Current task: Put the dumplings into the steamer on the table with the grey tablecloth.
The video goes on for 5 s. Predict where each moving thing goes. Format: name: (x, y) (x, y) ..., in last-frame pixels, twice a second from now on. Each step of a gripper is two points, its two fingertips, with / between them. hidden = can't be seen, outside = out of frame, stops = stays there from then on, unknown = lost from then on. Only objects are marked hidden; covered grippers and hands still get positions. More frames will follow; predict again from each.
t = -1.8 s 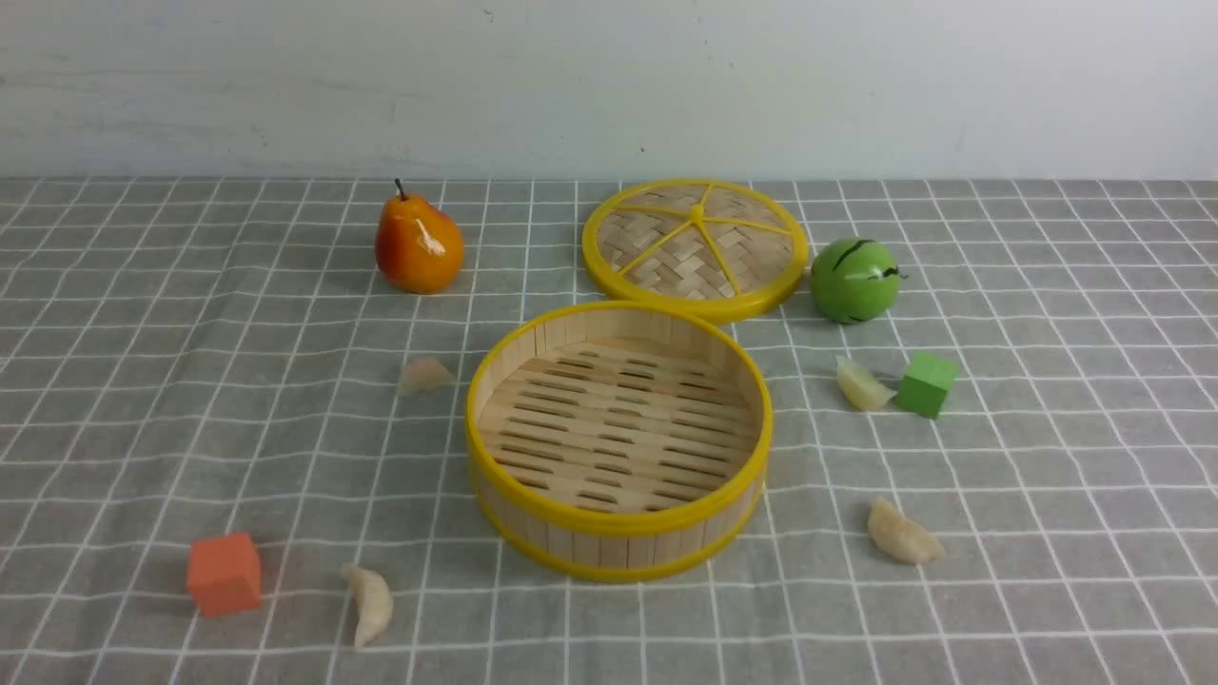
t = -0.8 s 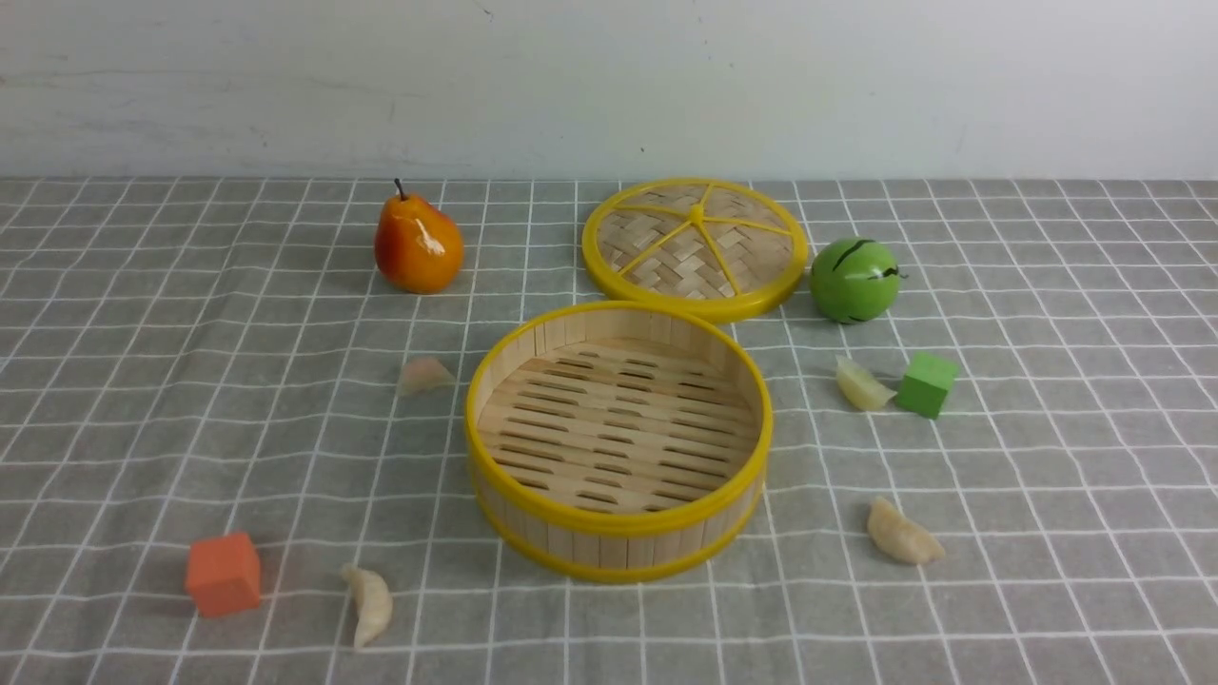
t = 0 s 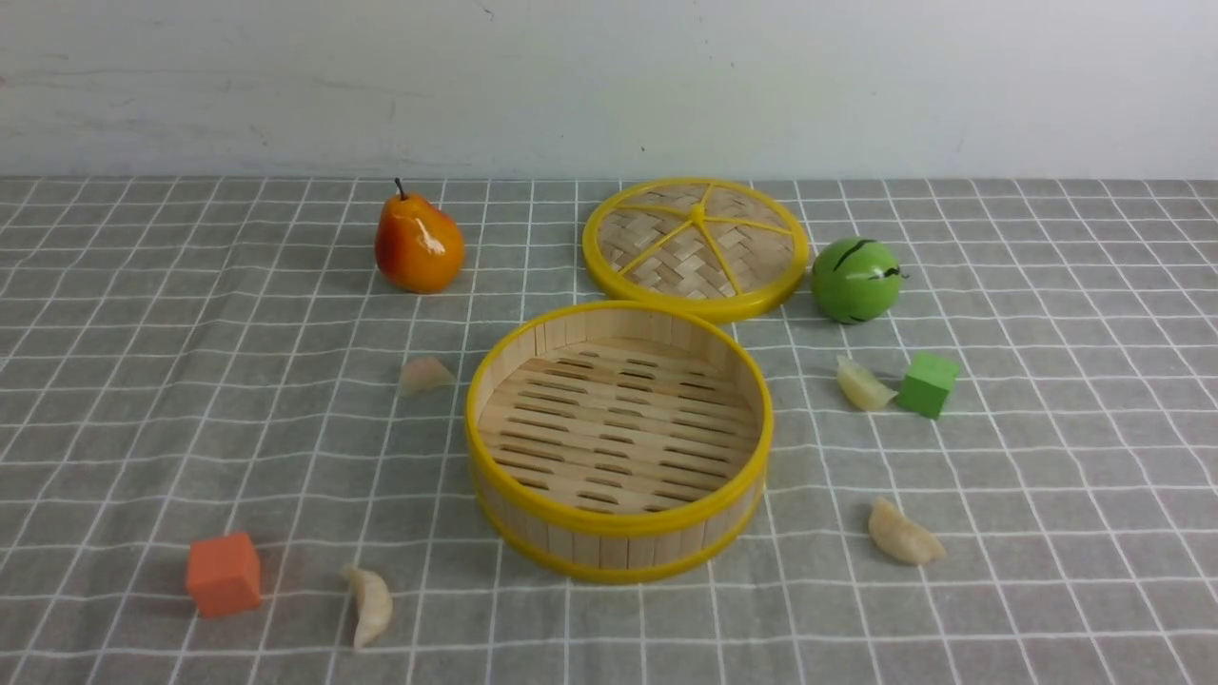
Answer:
pinkish dumpling: (424, 375) (424, 375) (424, 375) (420, 375) hidden hidden (563, 384) stops
white dumpling: (369, 603) (369, 603) (369, 603) (369, 603) (369, 603) (369, 603) (369, 603) (369, 603) (368, 601) (420, 565) (508, 508)
robot's left gripper: outside outside (355, 326)/(357, 326) (388, 360)/(441, 371) (404, 370)/(424, 377) (471, 289)/(490, 288) (536, 392)/(581, 391) (364, 310)/(448, 315) (358, 597)/(410, 593) (513, 411)/(543, 411) (546, 421)/(611, 423)
robot's right gripper: outside outside (1161, 652)/(1163, 652) (1153, 634)/(1156, 633) (1153, 632)/(1156, 631) (1152, 621)/(1155, 620) (1137, 619)/(1142, 618) (1130, 621)/(1137, 619) (1123, 621)/(1130, 619) (1122, 620)/(1130, 618) (1078, 652)/(1093, 649)

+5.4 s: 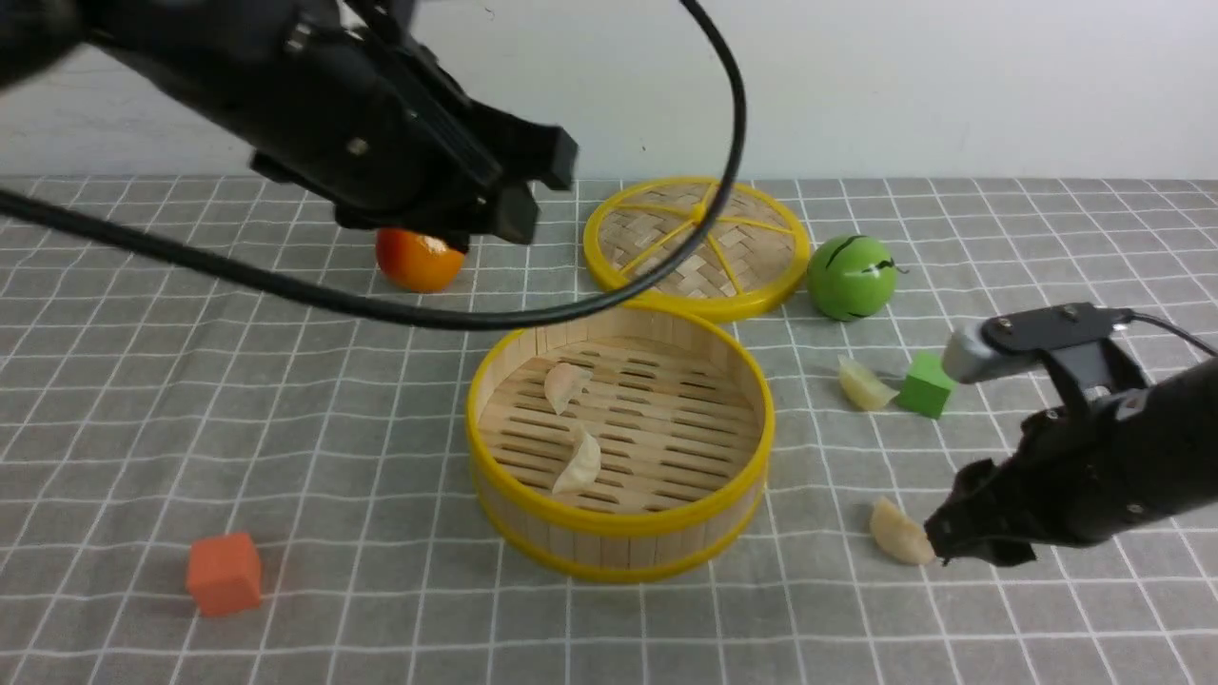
beige dumpling: (902, 535) (917, 538) (806, 510) (695, 481) (651, 470) stops
pale green dumpling: (862, 386) (862, 386) (862, 386) (862, 386) (864, 390) (868, 398) (877, 407) (880, 411) (877, 406) (823, 395) (678, 361)
robot's left gripper: (472, 223)/(533, 225) (80, 505)/(80, 505) outside outside outside stops
robot's right gripper: (936, 541)/(989, 526) (879, 529)/(899, 519) (664, 399)/(683, 387) (655, 376)/(701, 348) (832, 367)/(877, 357) (830, 357)/(830, 357) (875, 384)/(896, 371) (875, 410)/(885, 404) (884, 344)/(887, 342) (859, 411)/(884, 401) (645, 306)/(666, 297)

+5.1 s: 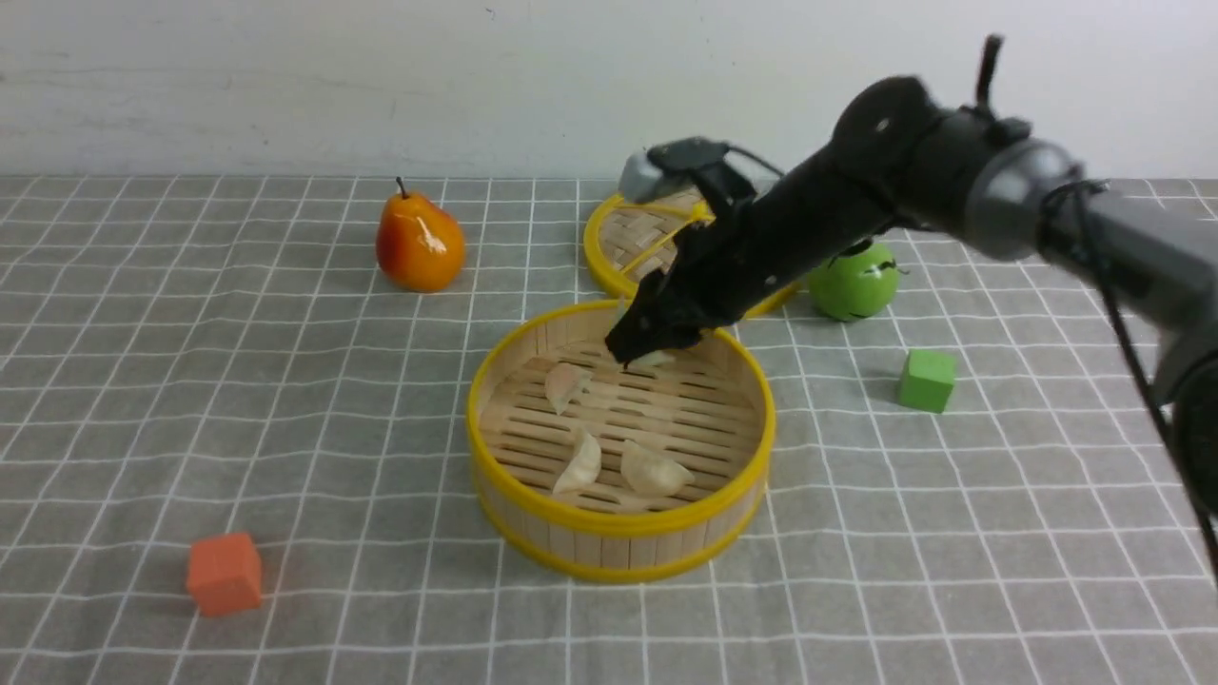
pale green dumpling: (649, 354) (641, 386) stops
robot's right gripper: (619, 342)/(640, 331) (646, 325)/(686, 313) outside outside outside outside outside stops

